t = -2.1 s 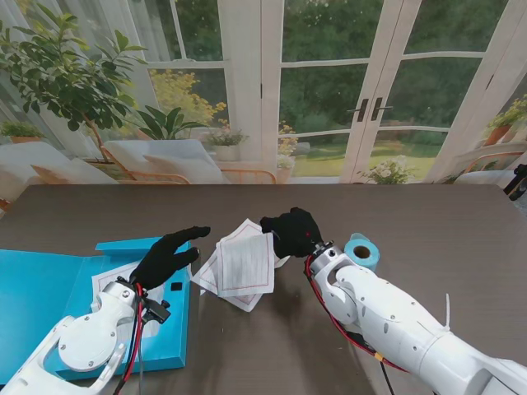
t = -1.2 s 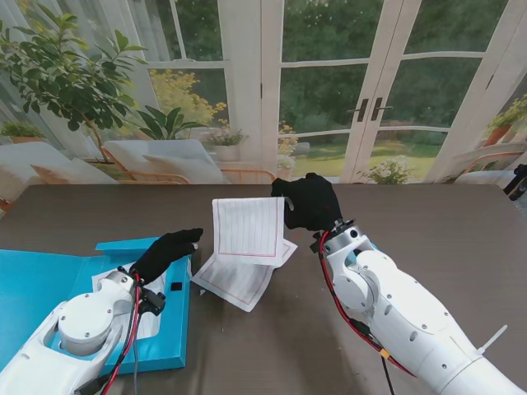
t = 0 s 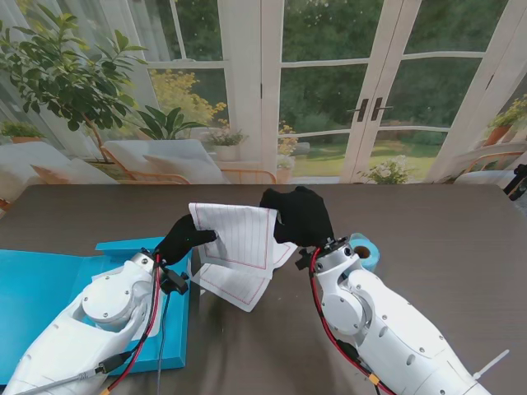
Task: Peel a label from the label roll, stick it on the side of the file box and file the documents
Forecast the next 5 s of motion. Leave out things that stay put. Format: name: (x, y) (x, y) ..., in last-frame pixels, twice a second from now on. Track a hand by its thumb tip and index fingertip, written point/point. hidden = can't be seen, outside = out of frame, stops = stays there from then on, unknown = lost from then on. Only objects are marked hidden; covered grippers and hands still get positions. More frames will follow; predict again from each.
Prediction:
white lined sheet with red border: (236, 237) (237, 236) (227, 238) (194, 254) (147, 281) (123, 297) (115, 304) (119, 303) (118, 304) (118, 303) (122, 301)
left: (217, 236)/(207, 216) (218, 235)/(207, 215) (206, 238)/(193, 217) (172, 255)/(159, 231) (129, 285)/(114, 262) (106, 299)/(90, 281) (103, 305)/(89, 290) (106, 306)/(91, 292) (98, 308)/(83, 297) (92, 309)/(77, 301) (101, 299)/(86, 292)
right: (276, 211)/(261, 207) (278, 222)/(261, 207) (273, 229)/(257, 196) (270, 230)/(263, 191) (268, 235)/(263, 194) (264, 240)/(259, 200) (263, 243)/(258, 202) (263, 245)/(257, 206) (261, 247)/(255, 207) (260, 249)/(254, 210) (260, 250)/(253, 212)

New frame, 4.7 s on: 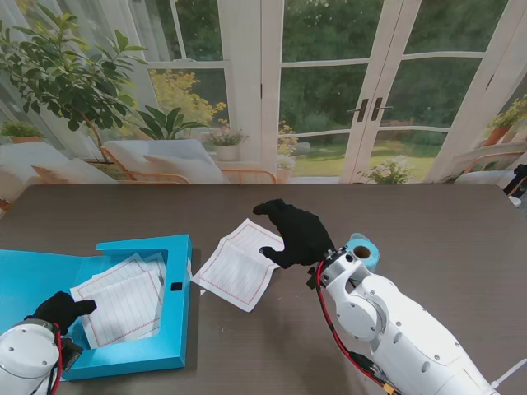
white lined sheet with red border: (118, 303) (125, 300) stops
left: (95, 304)/(81, 297) (106, 296)/(90, 288) (106, 293)/(89, 284) (107, 282)/(97, 267) (138, 261)/(140, 235) (172, 255)/(181, 226) (187, 257)/(196, 227) (189, 261)/(199, 231) stops
right: (259, 249)/(253, 211) (260, 251)/(253, 213) (260, 251)/(253, 213) (260, 252)/(253, 214) (261, 255)/(254, 217) (264, 257)/(257, 221) (270, 261)/(263, 227) (275, 267)/(268, 235) (275, 271)/(268, 242) (272, 272)/(264, 248) (271, 270)/(262, 249)

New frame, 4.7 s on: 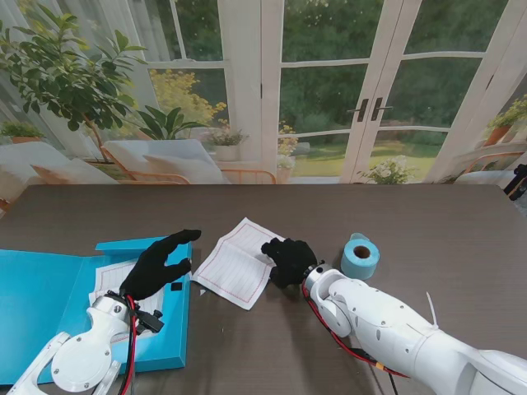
white lined sheet with red border: (240, 263) (240, 262) (239, 261) (239, 260) (241, 260) (243, 261) (244, 257) (246, 248) (247, 238) (244, 233) (241, 231)
left: (190, 262)/(201, 232) (192, 261)/(203, 233) (195, 261)/(206, 235) (195, 260)/(206, 235) (193, 258)/(204, 235) (191, 256)/(201, 235) (193, 253)/(203, 234) (201, 250)/(211, 232) (208, 247)/(219, 231) (218, 239)/(219, 227) (222, 236)/(214, 221)
right: (271, 272)/(263, 250) (271, 268)/(262, 249) (271, 264)/(261, 248) (272, 259)/(261, 245) (273, 251)/(264, 240) (275, 243)/(267, 236) (276, 233)/(269, 228) (276, 218)/(270, 214) (277, 204)/(271, 201) (275, 197)/(269, 196) (277, 200)/(268, 197)

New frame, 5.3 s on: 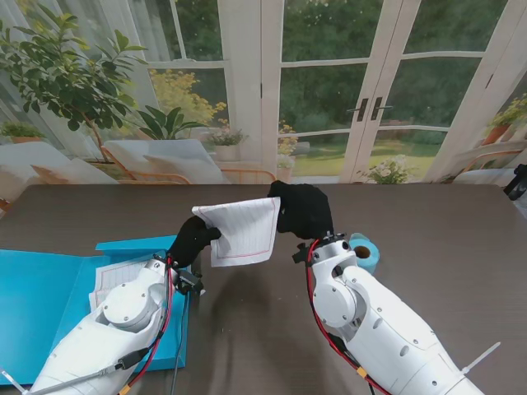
white lined sheet with red border: (239, 229) (238, 230) (237, 230) (202, 256) (167, 281) (143, 295) (118, 301) (114, 305) (121, 303) (126, 301) (126, 301)
left: (221, 234)/(210, 216) (214, 233)/(204, 216) (208, 233)/(198, 215) (176, 258)/(164, 240) (144, 284)/(131, 265) (124, 300)/(109, 281) (97, 306)/(82, 290) (91, 314)/(77, 296) (101, 307)/(87, 291) (115, 299)/(101, 282) (141, 280)/(135, 257)
right: (279, 205)/(268, 197) (280, 211)/(267, 190) (281, 217)/(266, 182) (281, 217)/(269, 184) (281, 217)/(273, 185) (279, 221)/(272, 191) (278, 225)/(270, 196) (277, 230)/(269, 201) (276, 232)/(269, 203) (275, 236)/(270, 206) (277, 241)/(271, 214)

